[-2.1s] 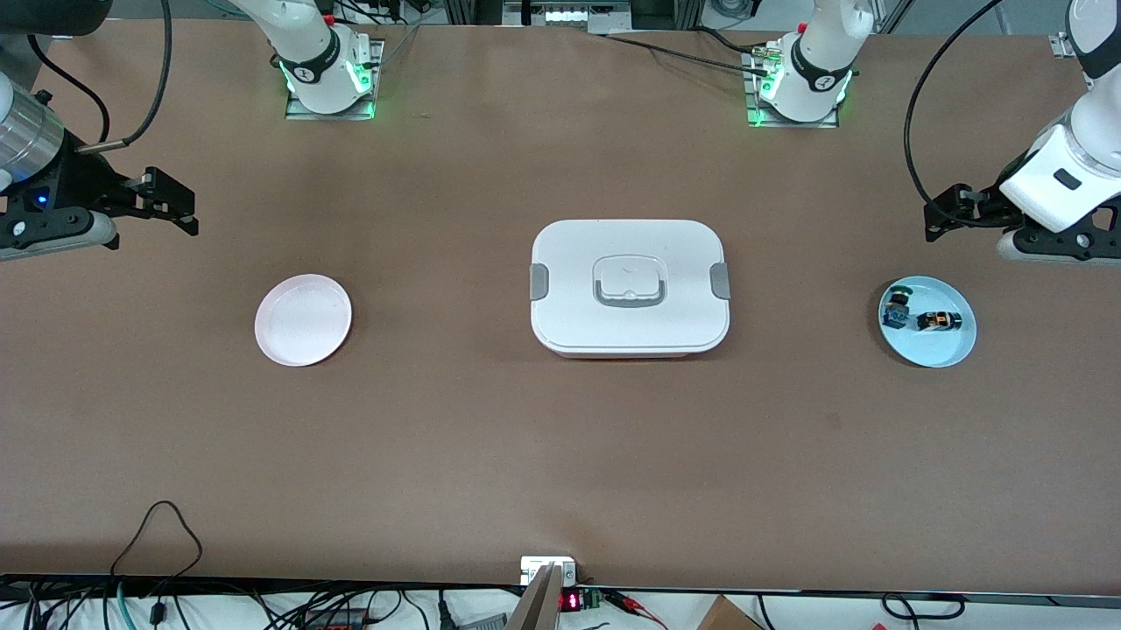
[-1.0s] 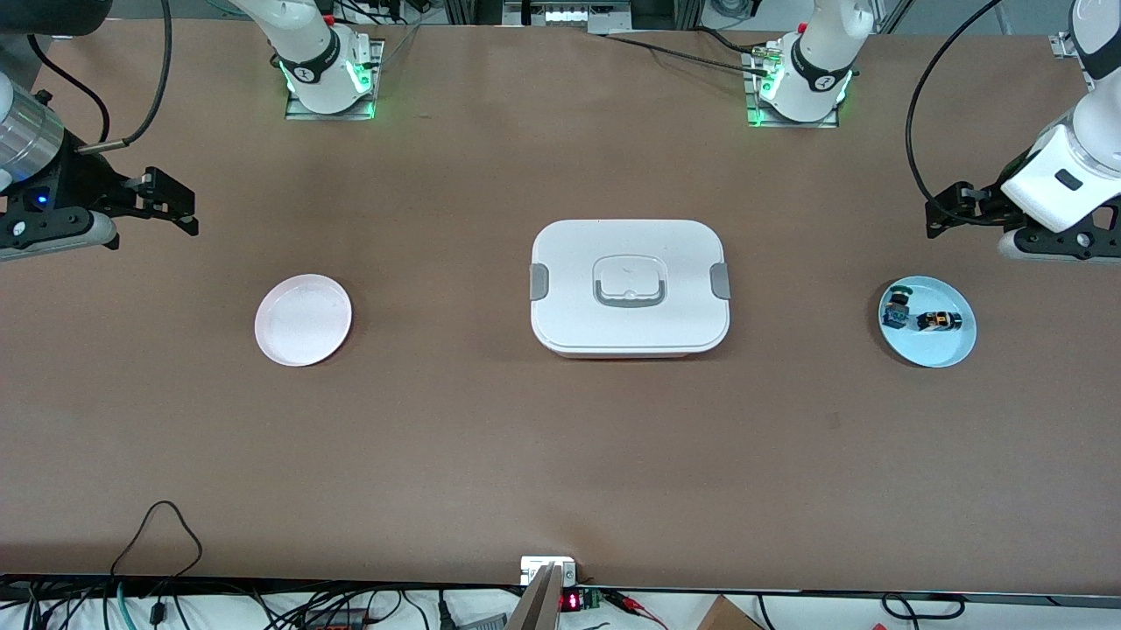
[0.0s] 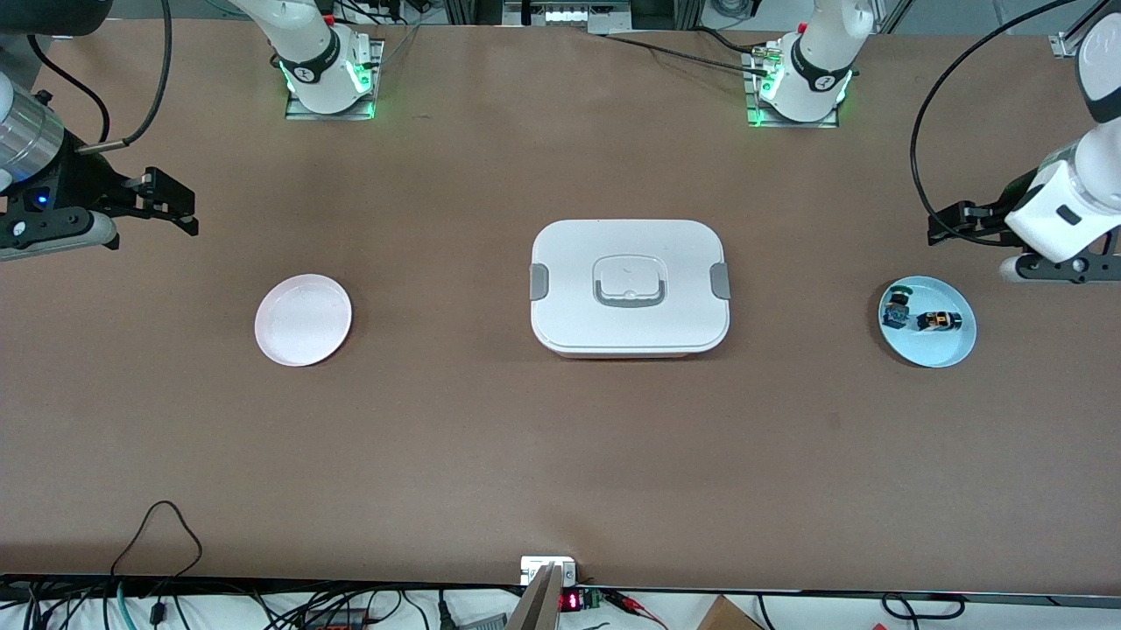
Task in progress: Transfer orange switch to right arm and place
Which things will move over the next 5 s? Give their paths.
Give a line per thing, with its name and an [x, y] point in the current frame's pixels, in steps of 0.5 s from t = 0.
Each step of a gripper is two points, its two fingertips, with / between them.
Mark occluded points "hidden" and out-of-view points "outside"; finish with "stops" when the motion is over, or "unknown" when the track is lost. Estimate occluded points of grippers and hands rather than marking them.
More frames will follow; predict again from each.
orange and black switch: [939, 320] [939, 320] [939, 320] [939, 320] [939, 320] [939, 320] [939, 320] [939, 320] [950, 317] [962, 308] [953, 299]
robot's left gripper: [931, 238]/[997, 239] [953, 233]/[1012, 227] [954, 281]/[1005, 273] [939, 318]/[987, 315] [934, 322]/[981, 321] [927, 322]/[973, 322] [920, 322]/[963, 322] [921, 323]/[954, 323] [931, 323]/[965, 323] [956, 311]/[994, 314] [939, 300]/[975, 309]

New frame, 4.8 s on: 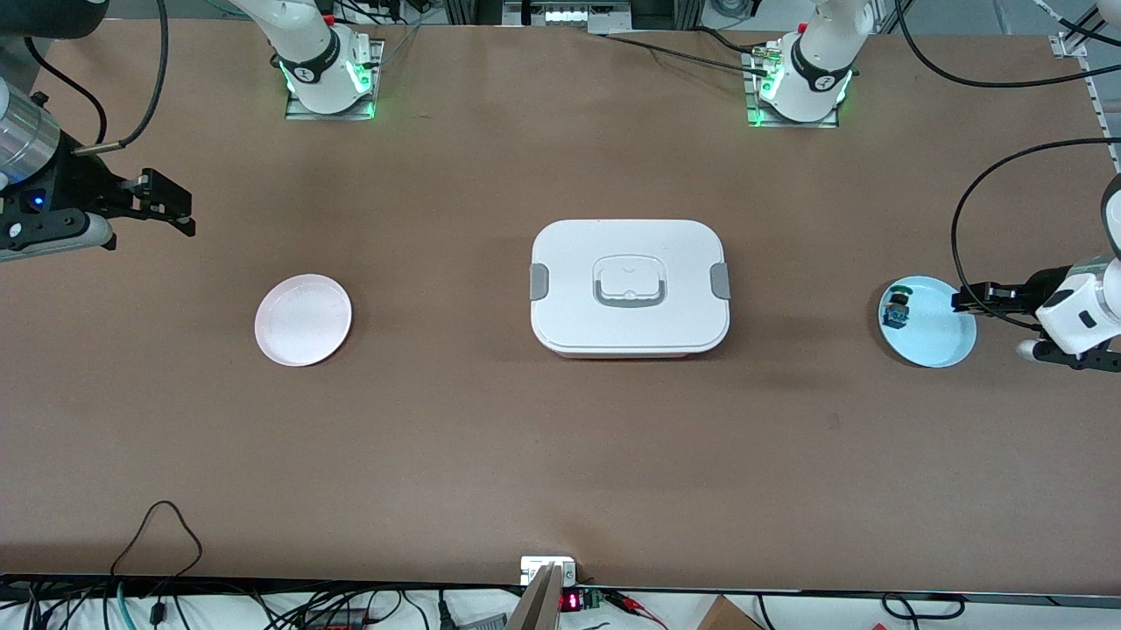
orange and black switch: [969, 301] [927, 295] [866, 299] [786, 295] [672, 273] [554, 247] [530, 244] [519, 242] stops
robot's left gripper: [953, 302]/[992, 308] [913, 287]/[937, 313] [857, 278]/[860, 320] [778, 275]/[771, 319] [674, 259]/[671, 307] [546, 225]/[542, 271] [512, 224]/[513, 271] [509, 222]/[510, 268] [508, 221]/[508, 267] [507, 220]/[507, 266] [501, 215]/[501, 260]
robot's right gripper: [119, 243]/[191, 231] [131, 258]/[201, 244] [147, 237]/[215, 216] [271, 206]/[311, 175] [361, 222]/[377, 193] [435, 228]/[431, 197] [462, 233]/[448, 196] [493, 233]/[480, 196] [505, 242]/[496, 208] [522, 250]/[517, 218] [532, 249]/[531, 236]

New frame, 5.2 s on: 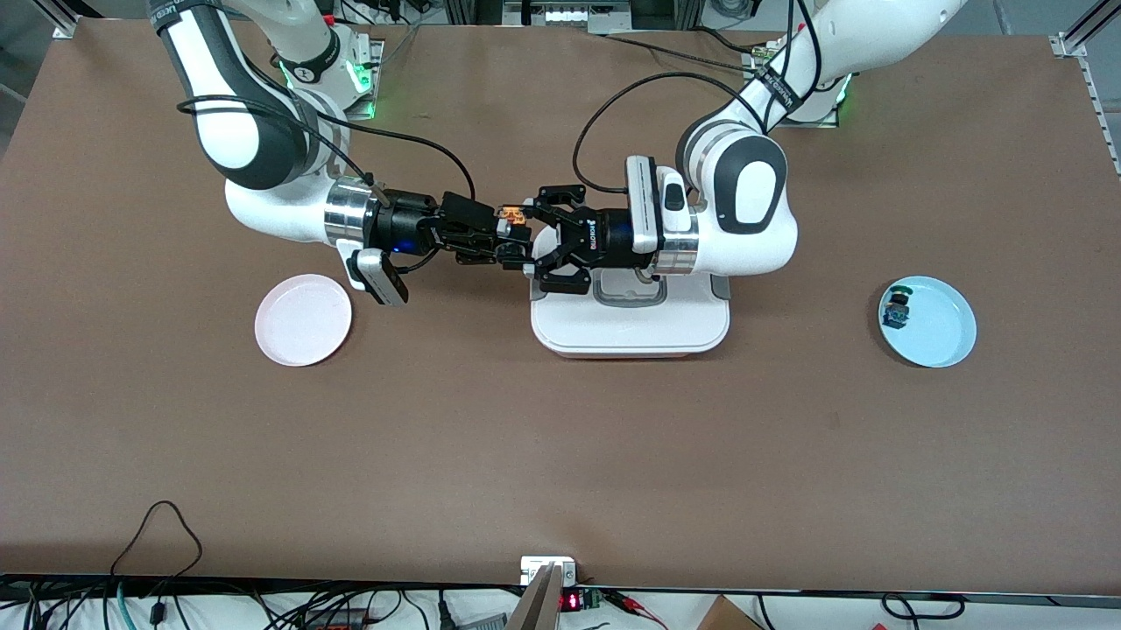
orange and black switch: [513, 236] [508, 238] [466, 243] [360, 251] [258, 264] [262, 269] [266, 275] [274, 284] [286, 296] [299, 309] [303, 314]
robot's left gripper: [501, 215]/[501, 261] [507, 208]/[507, 269] [509, 199]/[509, 265] [531, 191]/[527, 260] [543, 195]/[543, 264] [607, 214]/[618, 273] [704, 214]/[736, 263] [787, 221]/[840, 253] [873, 248]/[944, 268] [932, 249]/[1004, 256] [933, 231]/[1004, 236]
robot's right gripper: [533, 249]/[532, 237] [531, 250]/[530, 238] [507, 257]/[505, 244] [381, 258]/[380, 243] [253, 274]/[263, 265] [190, 280]/[209, 278] [235, 285]/[253, 283] [279, 301]/[296, 300] [296, 321]/[311, 320] [288, 326]/[314, 325] [256, 316]/[302, 313]

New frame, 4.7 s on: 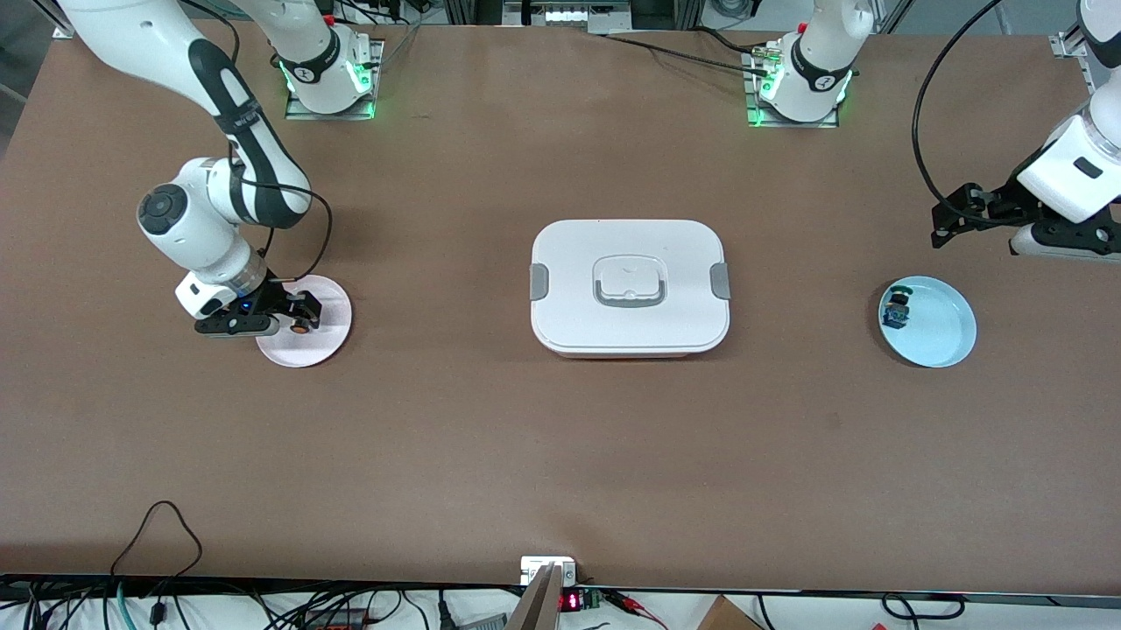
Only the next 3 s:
robot's left gripper: [935, 243]/[1006, 250] [931, 225]/[1001, 230] [931, 223]/[1000, 227] stops
robot's right gripper: [277, 326]/[313, 325] [237, 311]/[286, 306] [153, 267]/[215, 259] [108, 241]/[177, 232] [122, 224]/[189, 214] stops

